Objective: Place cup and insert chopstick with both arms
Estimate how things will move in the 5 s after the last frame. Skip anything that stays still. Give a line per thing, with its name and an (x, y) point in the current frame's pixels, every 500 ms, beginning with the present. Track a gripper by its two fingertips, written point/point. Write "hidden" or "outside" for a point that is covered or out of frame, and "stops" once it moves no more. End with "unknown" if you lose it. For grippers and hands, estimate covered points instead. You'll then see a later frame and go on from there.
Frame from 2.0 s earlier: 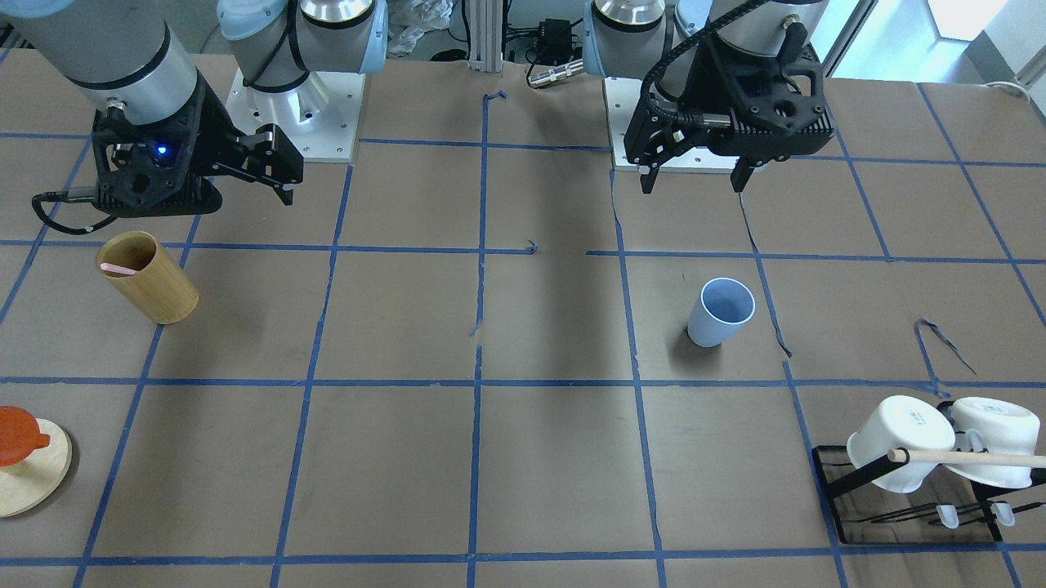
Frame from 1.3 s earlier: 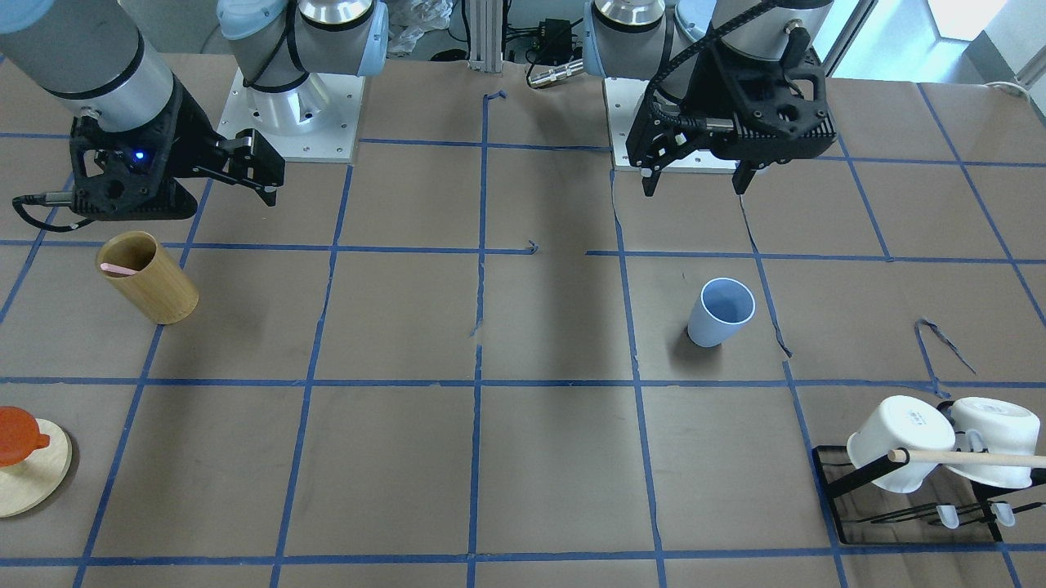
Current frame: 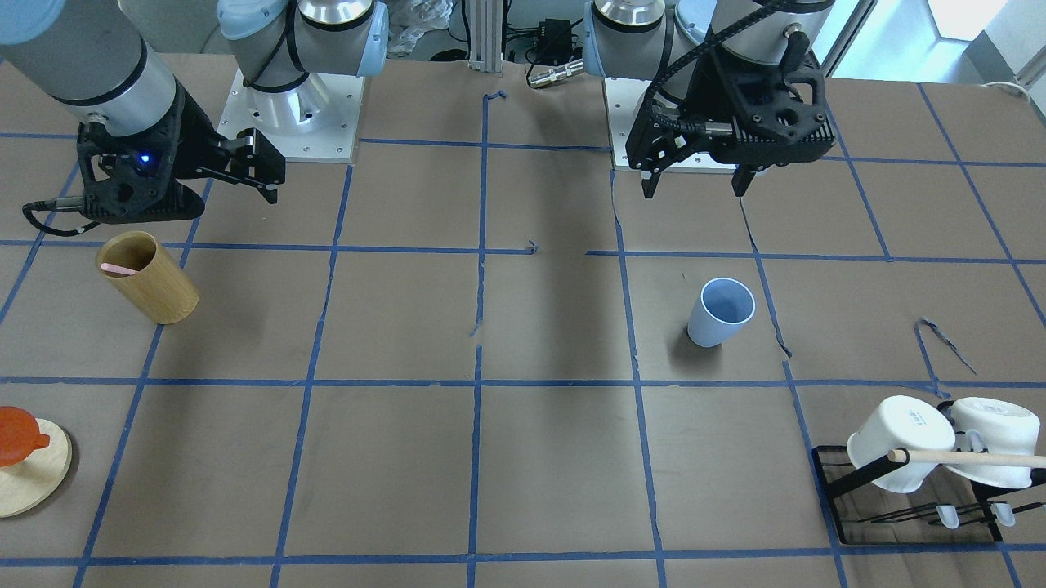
light blue cup: (719, 312) (719, 312) (719, 312) (719, 312) (718, 314) (686, 302) (603, 269) (521, 236) (479, 222) stops
robot's left gripper: (731, 193)/(650, 195) (728, 228)/(649, 228) (728, 303)/(662, 303) (727, 310)/(671, 306) (705, 318)/(688, 317) (670, 314)/(667, 315) (529, 270)/(527, 271) (469, 226)/(467, 227) (464, 231)/(462, 232) (476, 235)/(461, 242) (485, 228)/(428, 247)
robot's right gripper: (271, 196)/(191, 201) (267, 193)/(186, 198) (265, 191)/(184, 197) (262, 185)/(180, 193) (214, 190)/(133, 207) (141, 216)/(58, 244) (130, 240)/(54, 270) (141, 256)/(83, 280) (134, 261)/(96, 277) (124, 266)/(111, 272) (119, 265)/(113, 267)

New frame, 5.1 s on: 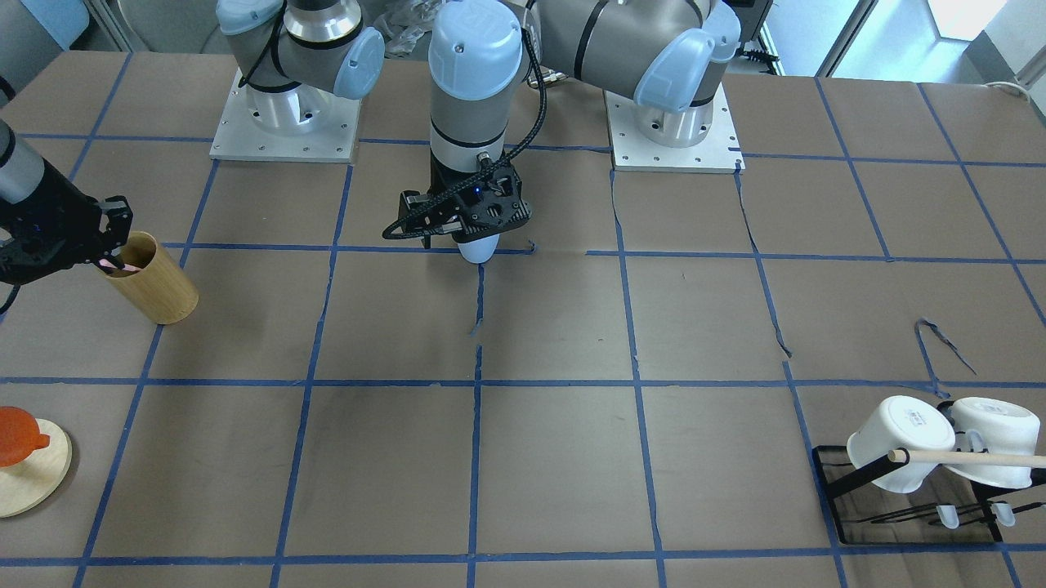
pink chopstick: (132, 271) (115, 251) (75, 235) (95, 225) (204, 222) (310, 221) (370, 222) (430, 223) (462, 217) (464, 204) (466, 196)
robot's left gripper: (489, 227)/(430, 245) (598, 208)/(523, 214) (684, 214)/(604, 209) (696, 216)/(616, 210) stops
robot's right gripper: (118, 264)/(112, 266) (93, 242)/(86, 244) (47, 226)/(40, 229) (27, 202)/(18, 205) (152, 213)/(144, 215) (301, 205)/(293, 207) (386, 207)/(379, 208) (456, 207)/(449, 208) (454, 189)/(447, 189) (463, 180)/(457, 180) (462, 182)/(456, 182)

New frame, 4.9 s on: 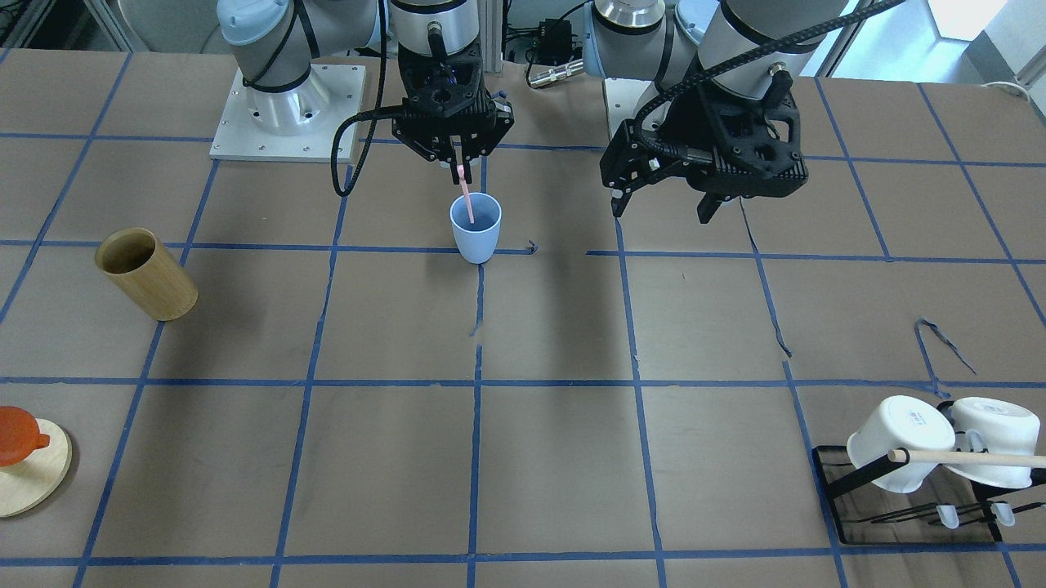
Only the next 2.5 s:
pink chopstick: (466, 193) (465, 210) (464, 227) stops
robot's left gripper: (697, 216)/(618, 211) (697, 216)/(618, 211) (697, 216)/(619, 211) (698, 216)/(619, 210) (720, 216)/(641, 211) (733, 213)/(654, 209)
robot's right gripper: (464, 181)/(458, 181) (459, 186)/(453, 186) (477, 183)/(432, 186) (478, 180)/(406, 185) (414, 184)/(337, 191) (308, 176)/(226, 181)

